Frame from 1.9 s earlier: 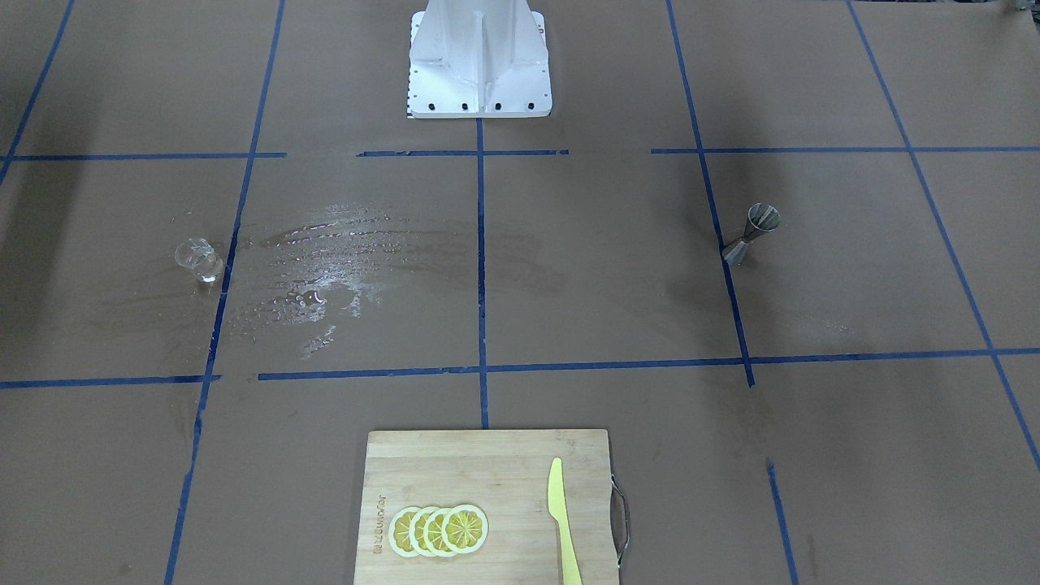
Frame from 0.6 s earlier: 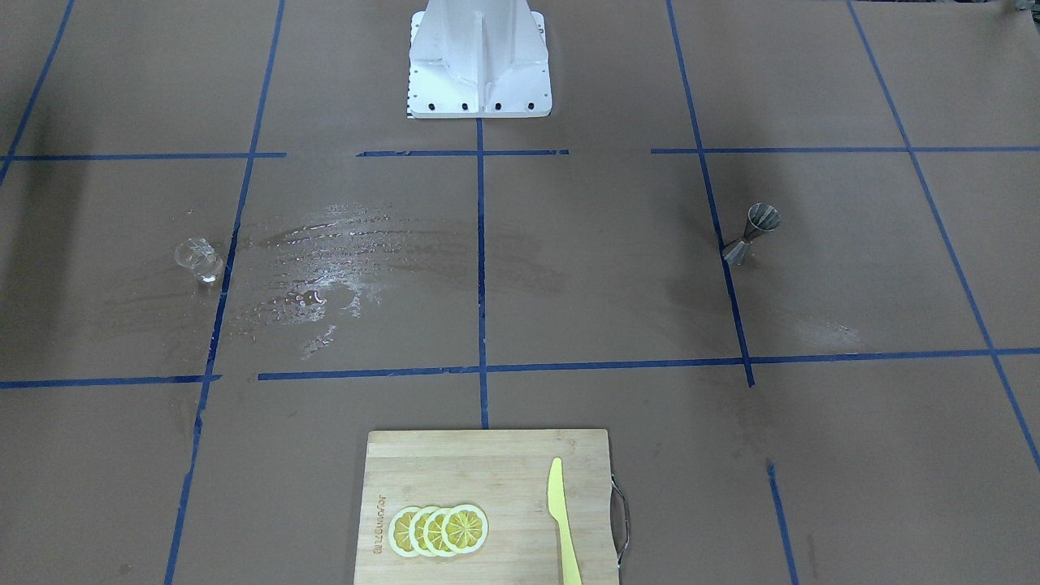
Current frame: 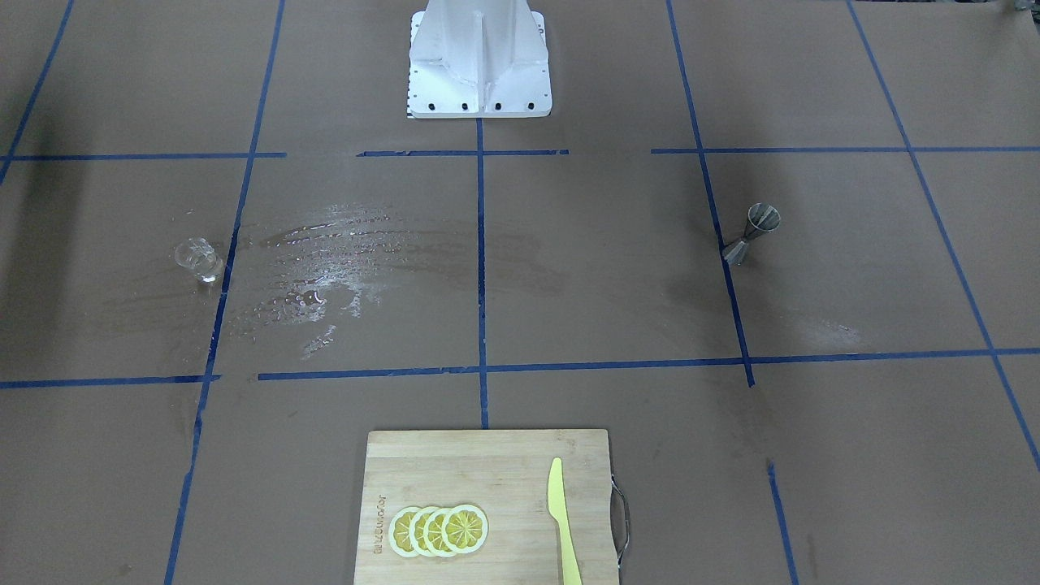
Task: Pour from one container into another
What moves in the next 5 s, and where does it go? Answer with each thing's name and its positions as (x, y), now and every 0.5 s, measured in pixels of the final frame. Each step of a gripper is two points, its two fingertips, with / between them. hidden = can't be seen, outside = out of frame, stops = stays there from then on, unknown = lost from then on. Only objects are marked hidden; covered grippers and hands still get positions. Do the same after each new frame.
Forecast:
robot's left gripper: outside outside/(974, 216) (932, 240)/(862, 213) (853, 224)/(789, 206) (814, 212)/(755, 201) (792, 216)/(735, 208) (780, 229)/(725, 222) (771, 237)/(721, 231) (767, 242)/(727, 237) (769, 243)/(730, 238) (762, 245)/(735, 241)

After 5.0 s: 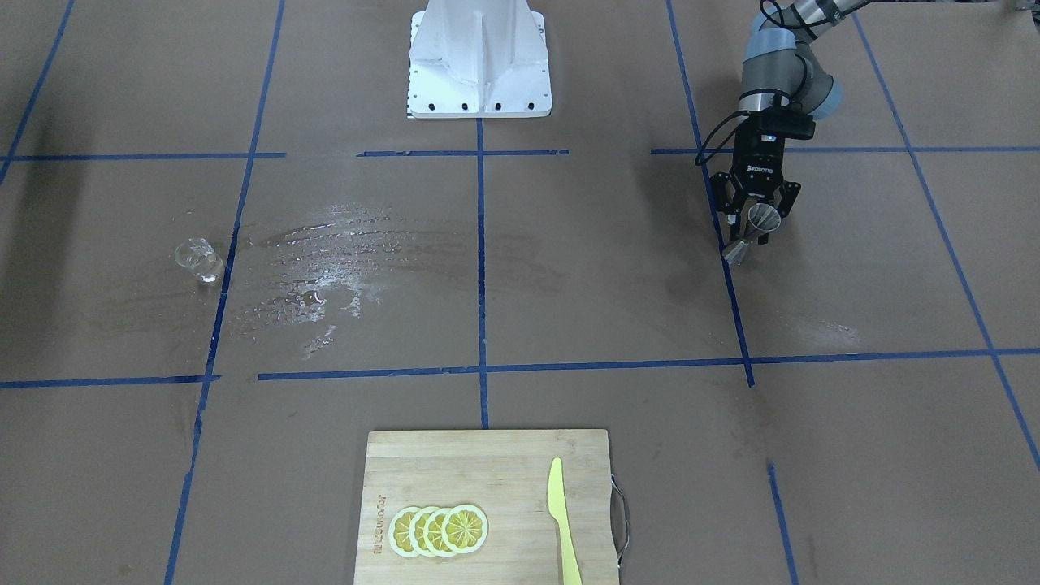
steel jigger: (751, 232) (751, 232) (751, 232) (751, 231) (752, 229) (738, 226) (691, 222) (638, 224) (575, 236) (511, 248) (488, 252)
robot's left gripper: (763, 245)/(734, 241) (762, 246)/(740, 243) (762, 247)/(737, 244) (757, 248)/(737, 245) (751, 245)/(739, 243) (751, 242)/(738, 239) (713, 239)/(700, 235) (624, 238)/(613, 230) (519, 235)/(513, 224) (488, 266)/(483, 254) (482, 270)/(477, 258)

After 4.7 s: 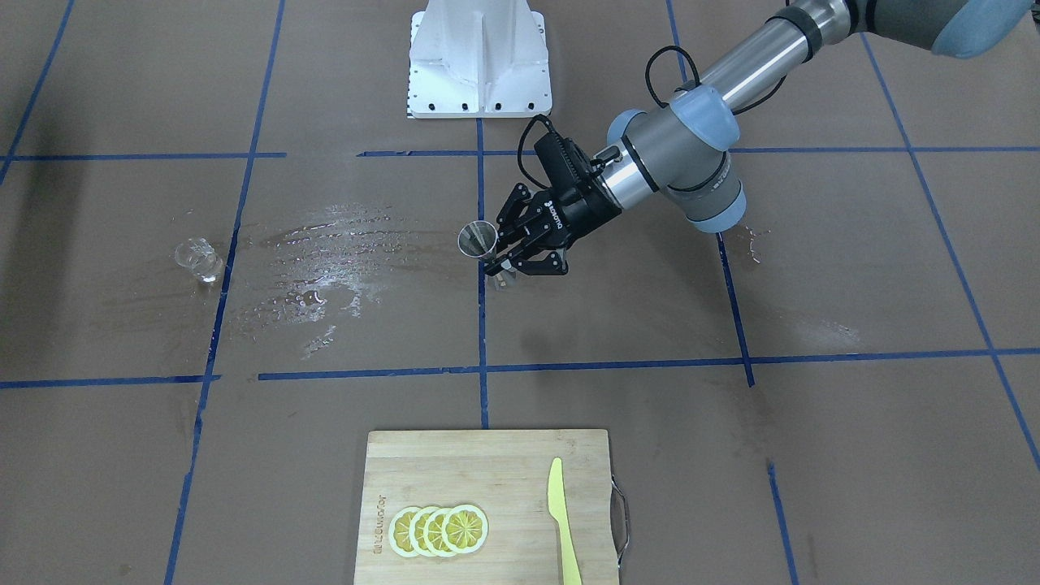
robot's right gripper: outside outside outside (72, 219)/outside (127, 226)/(57, 230) (175, 235)/(106, 235) (205, 242)/(138, 240) (215, 253)/(149, 250) (227, 264)/(163, 260) (226, 270)/(165, 266) (225, 272)/(170, 268)

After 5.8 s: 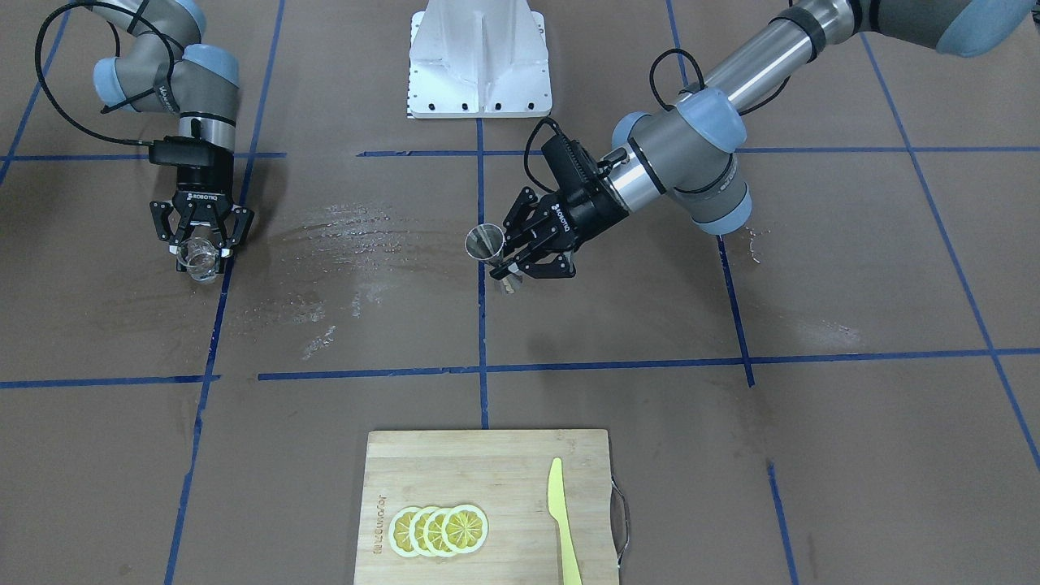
clear glass cup: (200, 260) (203, 254) (204, 264) (203, 304) (222, 344) (269, 359) (314, 313) (359, 267) (386, 243) (394, 239) (396, 237)
robot's right gripper: (218, 275)/(186, 273) (224, 271)/(192, 271) (221, 272)/(185, 272) (217, 316)/(177, 317) (238, 375)/(193, 379) (289, 397)/(242, 401) (350, 322)/(307, 323) (385, 280)/(348, 279) (396, 270)/(361, 269) (403, 266)/(370, 264) (401, 268)/(371, 266)

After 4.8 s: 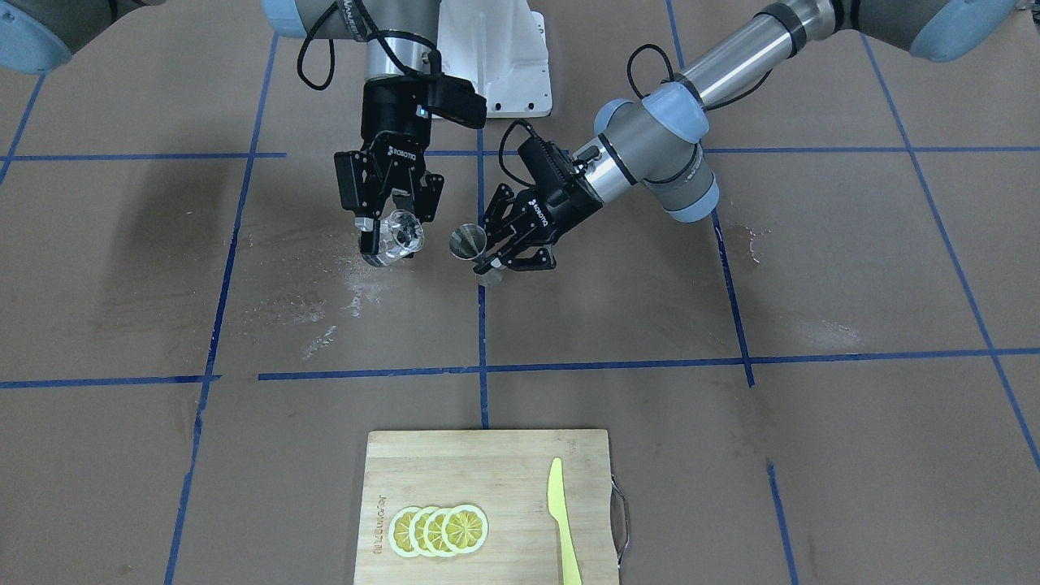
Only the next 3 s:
clear glass cup: (395, 239) (398, 234) (407, 227) (414, 222) (420, 217) stops
robot's right gripper: (402, 267)/(370, 266) (404, 265)/(374, 263) (414, 257)/(386, 253) (421, 252)/(394, 248) (428, 247)/(402, 242) (432, 246)/(411, 239) (429, 243)/(412, 236)

